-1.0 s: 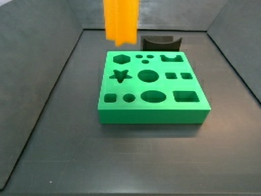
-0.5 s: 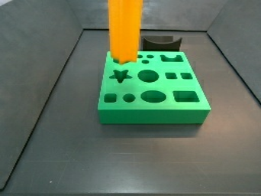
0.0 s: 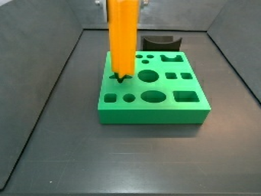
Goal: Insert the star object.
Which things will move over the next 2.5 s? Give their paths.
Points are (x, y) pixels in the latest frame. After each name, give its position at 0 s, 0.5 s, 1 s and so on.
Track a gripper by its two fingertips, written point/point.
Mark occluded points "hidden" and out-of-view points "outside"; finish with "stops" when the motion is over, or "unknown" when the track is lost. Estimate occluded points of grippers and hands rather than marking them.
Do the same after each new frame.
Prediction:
orange star peg: (124, 37) (120, 44) (120, 45) (119, 46) (118, 52) (120, 59)
robot gripper: (106, 22)/(138, 22) (104, 31)/(135, 31) (104, 32)/(134, 32) (104, 36)/(132, 31) (103, 43)/(130, 37) (105, 51)/(132, 45)

